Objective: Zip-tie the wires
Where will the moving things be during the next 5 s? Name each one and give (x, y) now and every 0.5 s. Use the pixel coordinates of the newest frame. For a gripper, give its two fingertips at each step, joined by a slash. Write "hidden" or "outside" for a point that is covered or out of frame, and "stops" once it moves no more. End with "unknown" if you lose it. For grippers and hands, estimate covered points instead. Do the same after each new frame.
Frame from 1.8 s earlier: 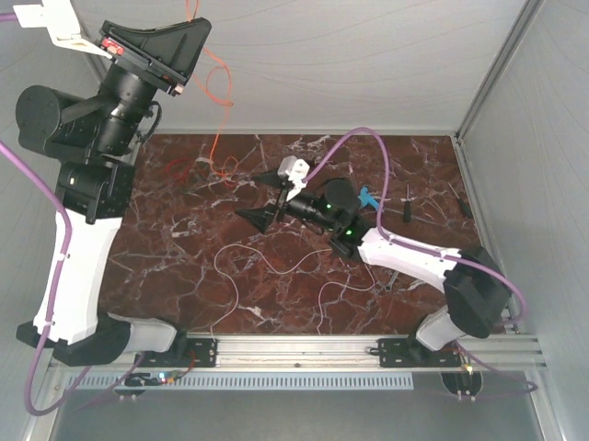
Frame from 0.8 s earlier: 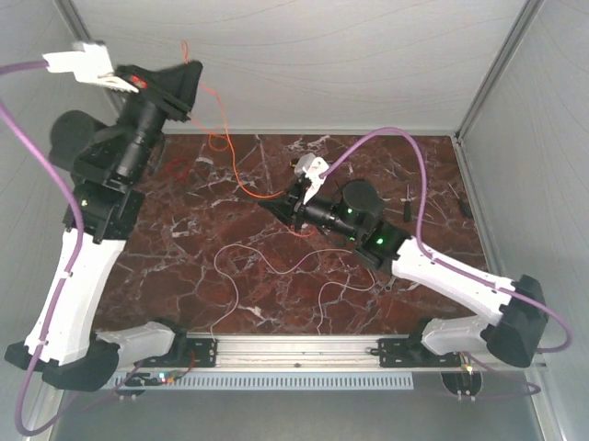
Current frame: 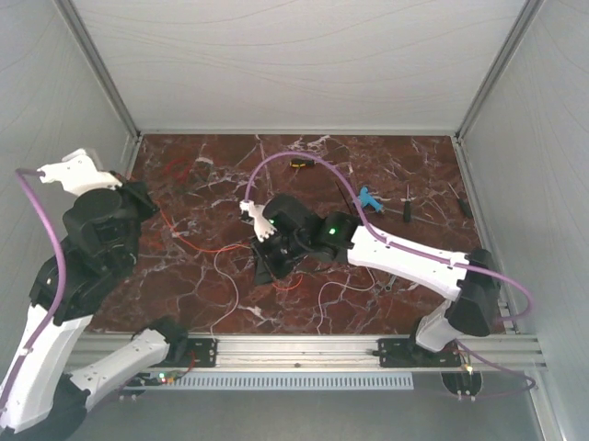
orange wire: (218, 248) (279, 251) (290, 254) (294, 255) (296, 255) (293, 258) (290, 259) (284, 260) (275, 261) stops
robot's left gripper: (143, 181)/(144, 181) (190, 231)/(191, 231) (209, 239)/(213, 237) (203, 249)/(230, 236) (204, 248)/(227, 238) (204, 248)/(220, 239) (208, 246)/(209, 246) (162, 231)/(162, 231) (143, 239)/(143, 239) (148, 266)/(152, 244) (131, 258)/(140, 225)
robot's right gripper: (255, 283)/(256, 282) (311, 279)/(312, 279) (331, 274)/(332, 274) (344, 279)/(345, 279) (342, 279)/(344, 279) (349, 282)/(350, 282) (351, 280)/(352, 280) (356, 279)/(358, 279) (351, 285)/(352, 286) (349, 286)/(354, 287) (337, 263)/(367, 267)

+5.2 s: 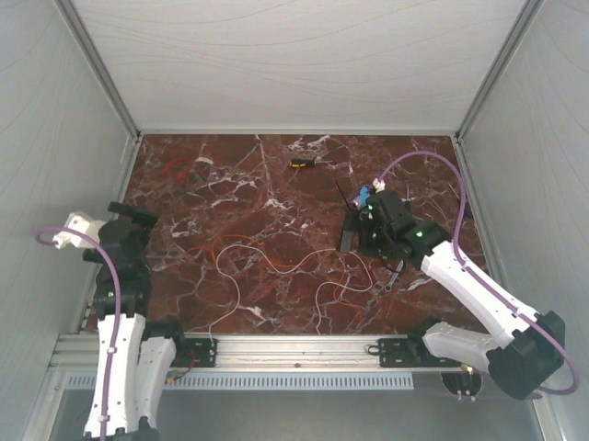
thin red wire: (210, 193) (210, 193) (210, 193) (210, 193) (210, 193) (210, 193) (210, 191) (208, 169) (206, 125) (217, 107) (220, 118)
robot's left gripper: (123, 238)/(140, 207) (159, 185)/(188, 171) (195, 199)/(222, 188) (211, 212)/(232, 203) (221, 212)/(231, 208) (225, 208)/(225, 208) (218, 184)/(219, 184) (223, 154)/(223, 154) (213, 72)/(213, 72) (213, 35)/(213, 35) (215, 36)/(216, 36)
robot's right gripper: (338, 247)/(371, 252) (335, 235)/(367, 238) (332, 240)/(362, 240) (332, 234)/(361, 233) (333, 236)/(362, 235) (332, 238)/(360, 238) (327, 241)/(354, 239) (301, 229)/(325, 219) (287, 217)/(311, 200) (257, 212)/(282, 196) (225, 200)/(252, 187)

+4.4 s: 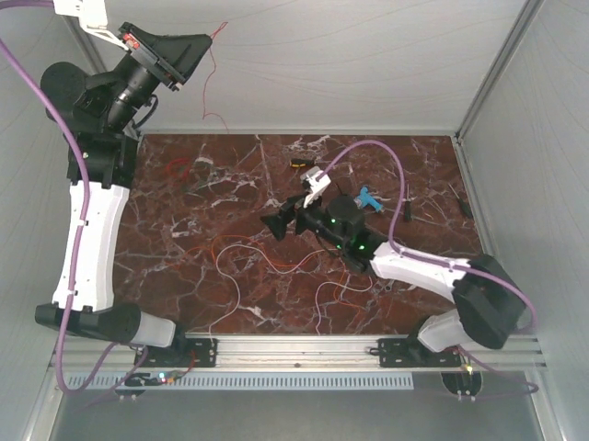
thin red wire: (216, 106) (219, 116) (223, 127) (225, 133) (228, 134) (231, 135) (234, 135) (229, 134) (233, 134) (238, 136) (233, 138)
robot's left gripper: (211, 37)/(212, 37) (217, 36)/(217, 36) (208, 39)/(208, 39) (209, 43)/(209, 43) (207, 47)/(207, 47) (211, 45)/(211, 46) (210, 44)/(210, 44) (209, 45)/(209, 45) (209, 45)/(209, 45) (209, 44)/(209, 45) (212, 49)/(212, 49)
robot's right gripper: (262, 216)/(287, 198) (228, 201)/(255, 188) (230, 204)/(257, 192) (250, 230)/(275, 215) (259, 204)/(284, 193) (257, 178)/(272, 175) (268, 211)/(269, 211) (263, 200)/(277, 196) (254, 183)/(268, 180) (263, 193)/(280, 192) (268, 193)/(285, 191)

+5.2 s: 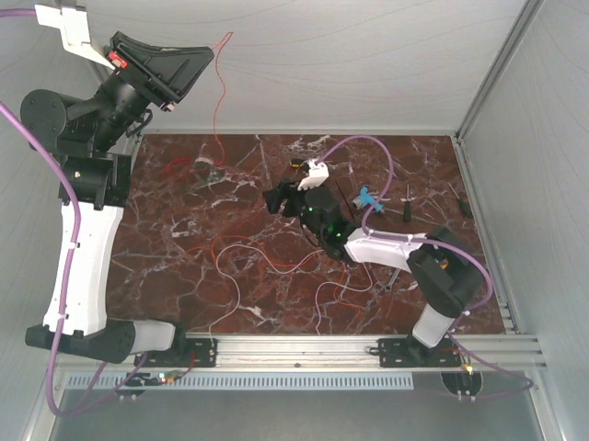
thin red wire: (229, 139) (230, 148) (239, 184) (254, 228) (261, 241) (264, 241) (266, 242) (271, 240) stops
robot's left gripper: (212, 49)/(213, 49) (211, 50)/(211, 50) (204, 131)/(204, 131) (191, 187)/(191, 187) (186, 203)/(187, 202) (199, 198)/(199, 198) (207, 199)/(207, 198) (219, 191)/(220, 191) (215, 199)/(215, 199) (206, 205)/(221, 200) (188, 208)/(218, 197)
robot's right gripper: (265, 192)/(283, 191) (258, 188)/(259, 188) (311, 198)/(312, 197) (346, 237)/(347, 236) (338, 260)/(340, 260) (330, 263)/(332, 263) (328, 265)/(329, 265) (337, 258)/(338, 258) (341, 269)/(343, 269) (334, 269)/(351, 267) (330, 265)/(355, 262)

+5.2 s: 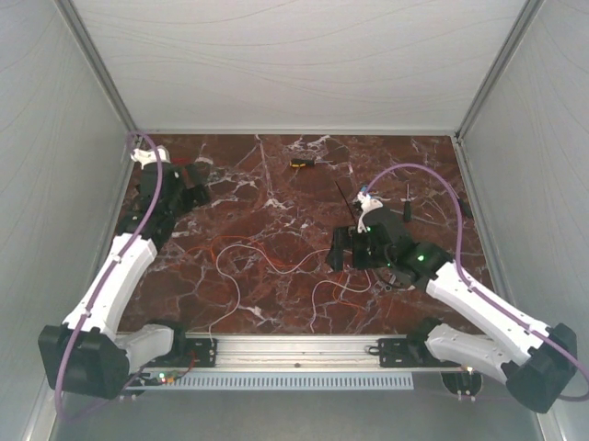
curly red wire: (176, 170) (176, 170) (176, 170) (176, 170) (176, 170) (176, 170) (177, 170) (181, 169) (182, 138) (184, 99) (247, 109)
robot's left gripper: (173, 202)/(204, 190) (153, 195)/(184, 180) (150, 169)/(174, 155) (154, 160)/(173, 152) (162, 168)/(173, 163) (168, 166)/(173, 163) (172, 166)/(176, 164) (178, 169)/(178, 169) (157, 113)/(157, 113) (167, 73)/(167, 73) (243, 95)/(243, 95)
robot's right gripper: (327, 259)/(357, 254) (328, 240)/(358, 235) (324, 243)/(354, 235) (320, 249)/(349, 240) (319, 252)/(348, 243) (320, 254)/(348, 245) (320, 254)/(348, 245) (320, 254)/(348, 245) (321, 252)/(349, 243) (324, 249)/(352, 240) (325, 238)/(353, 224)

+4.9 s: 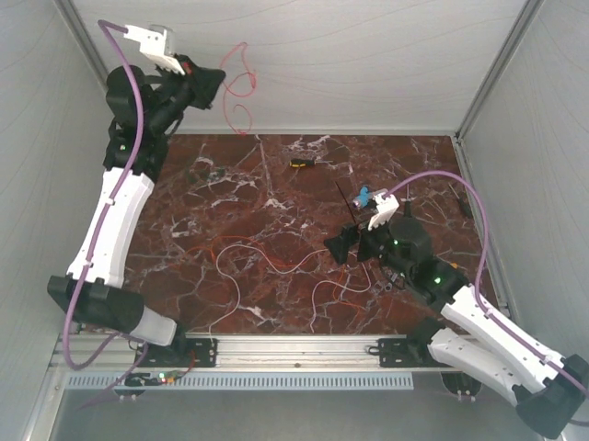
curly red wire: (238, 89) (279, 179) (293, 223) (290, 229) (293, 235) (313, 193) (308, 177) (316, 160) (316, 147) (321, 144) (351, 143)
robot's left gripper: (225, 72)/(226, 72) (269, 156)/(269, 156) (276, 190)/(276, 190) (276, 195)/(276, 195) (276, 193)/(275, 196) (284, 174)/(281, 210) (307, 193)/(305, 223) (302, 177)/(309, 192) (310, 190)/(310, 191) (309, 189)/(309, 189) (263, 155)/(264, 155)
robot's right gripper: (325, 241)/(353, 228) (335, 231)/(360, 204) (335, 224)/(356, 179) (304, 217)/(314, 186) (301, 200)/(301, 198) (326, 152)/(327, 150) (319, 133)/(320, 131) (329, 111)/(330, 109) (333, 102)/(335, 100) (342, 97)/(344, 95) (409, 115)/(411, 115)

